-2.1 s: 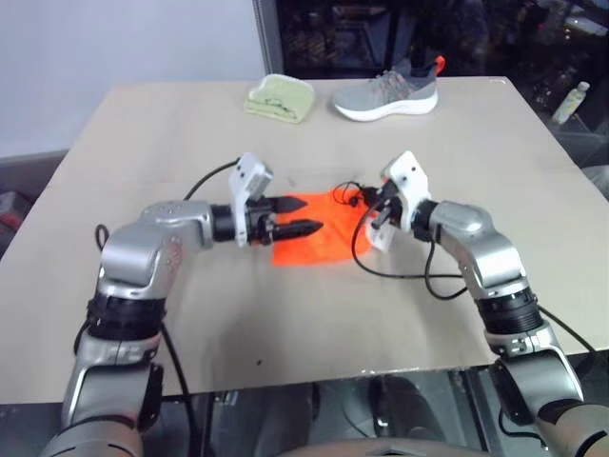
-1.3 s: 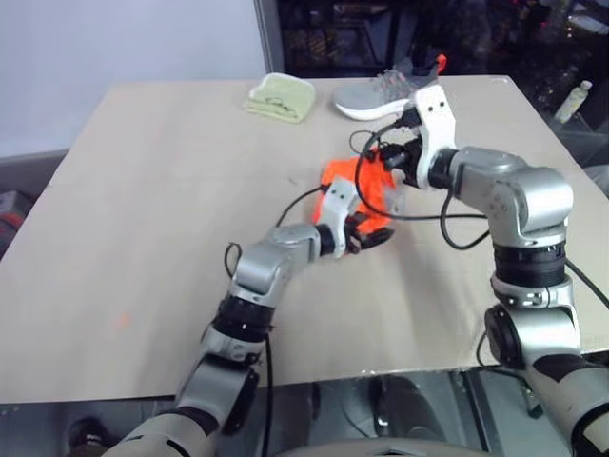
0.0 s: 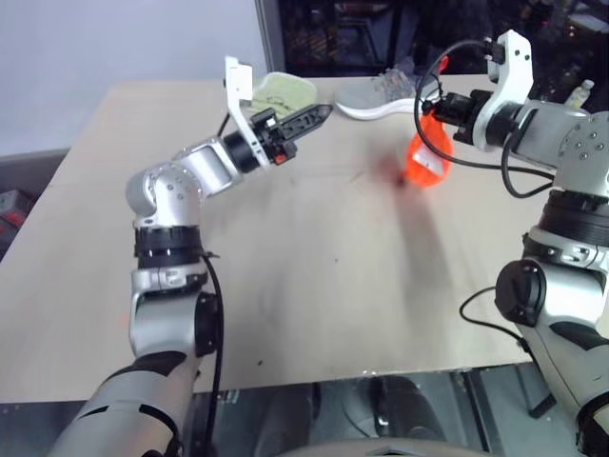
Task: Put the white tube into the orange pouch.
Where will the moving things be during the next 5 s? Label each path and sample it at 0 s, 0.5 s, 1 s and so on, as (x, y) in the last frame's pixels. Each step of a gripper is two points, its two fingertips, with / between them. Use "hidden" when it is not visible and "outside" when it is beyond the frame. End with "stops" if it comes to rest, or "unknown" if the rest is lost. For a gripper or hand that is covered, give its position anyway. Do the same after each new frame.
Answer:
orange drawstring pouch: (427, 152) (384, 145) (399, 148) (385, 151) (387, 154) (391, 151) (394, 153) (407, 145) (427, 127) (396, 143) (389, 145)
left gripper: (332, 108)/(323, 108) (391, 191)/(373, 181) (389, 176)/(370, 168) (389, 162)/(367, 155) (390, 163)/(368, 154) (394, 156)/(372, 148) (395, 142)/(377, 137) (376, 119)/(363, 117) (343, 75)/(333, 73) (373, 137)/(358, 133) (394, 155)/(371, 148)
right gripper: (422, 109)/(425, 103) (408, 96)/(412, 89) (395, 93)/(399, 87) (391, 93)/(395, 86) (398, 94)/(402, 87) (398, 93)/(401, 86) (396, 95)/(400, 89) (409, 89)/(413, 82) (430, 72)/(434, 65) (408, 86)/(412, 79) (402, 90)/(405, 84)

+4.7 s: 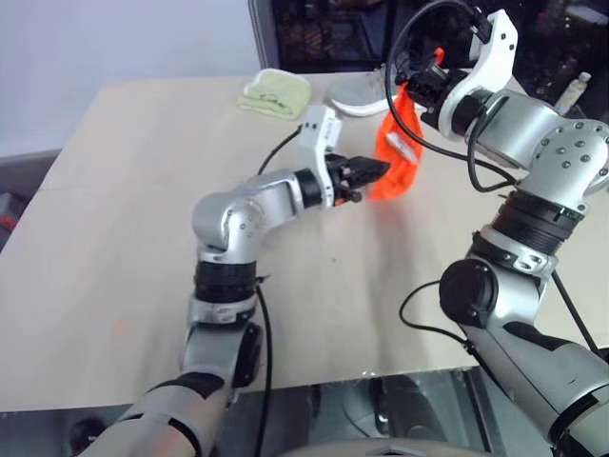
orange drawstring pouch: (397, 148) (383, 143) (381, 130) (376, 136) (370, 147) (370, 139) (364, 134) (359, 129) (350, 121) (349, 126) (351, 167)
left gripper: (390, 166)/(373, 159) (397, 149)/(369, 141) (364, 141)/(354, 136) (368, 134)/(361, 131) (382, 129)/(374, 127) (372, 115)/(365, 112) (363, 103)/(356, 100) (355, 90)/(346, 88) (345, 82)/(337, 78) (343, 92)/(336, 90) (345, 159)/(339, 157)
right gripper: (404, 88)/(408, 81) (400, 92)/(403, 86) (396, 76)/(401, 71) (387, 81)/(391, 75) (375, 91)/(380, 85) (383, 93)/(388, 87) (390, 96)/(394, 90) (397, 98)/(401, 92) (386, 90)/(390, 84) (386, 97)/(390, 92) (386, 160)/(391, 155)

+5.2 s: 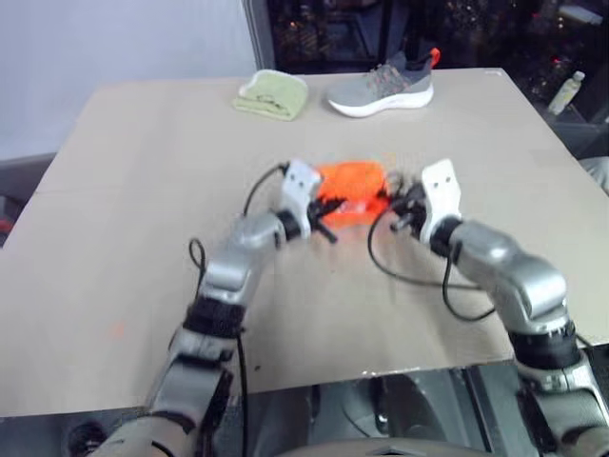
orange drawstring pouch: (350, 193) (340, 211) (341, 212) (341, 213) (342, 218) (348, 222) (350, 227) stops
left gripper: (345, 200)/(340, 198) (327, 210)/(321, 206) (326, 215)/(321, 211) (329, 220)/(322, 214) (342, 237)/(331, 221) (362, 264)/(350, 226) (377, 263)/(365, 222) (366, 256)/(352, 216) (372, 261)/(360, 220) (400, 258)/(391, 221) (421, 246)/(415, 225)
right gripper: (383, 199)/(388, 194) (395, 248)/(422, 226) (360, 268)/(374, 243) (363, 258)/(367, 251) (377, 257)/(380, 251) (385, 260)/(388, 255) (392, 272)/(395, 267) (390, 287)/(394, 281) (400, 268)/(403, 262) (414, 236)/(417, 231) (417, 230)/(420, 225)

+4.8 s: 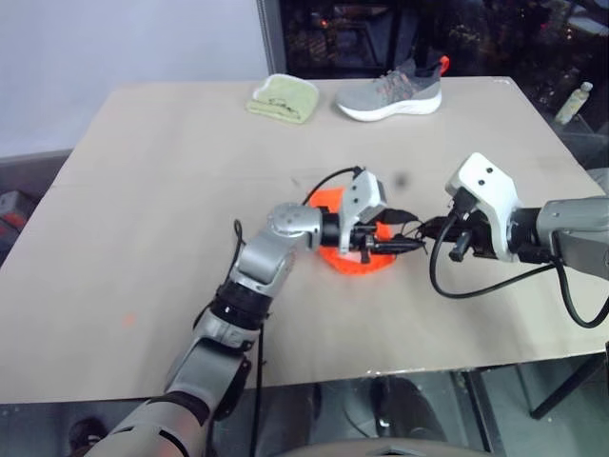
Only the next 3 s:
left gripper: (425, 244)/(419, 218) (415, 248)/(410, 236) (415, 247)/(410, 236) (405, 248)/(400, 235) (363, 252)/(352, 230) (321, 256)/(304, 226) (282, 268)/(259, 236)
right gripper: (418, 230)/(421, 226) (417, 229)/(420, 225) (417, 227)/(420, 222) (425, 226)/(430, 219) (442, 252)/(460, 235) (459, 278)/(490, 252) (476, 291)/(511, 260)

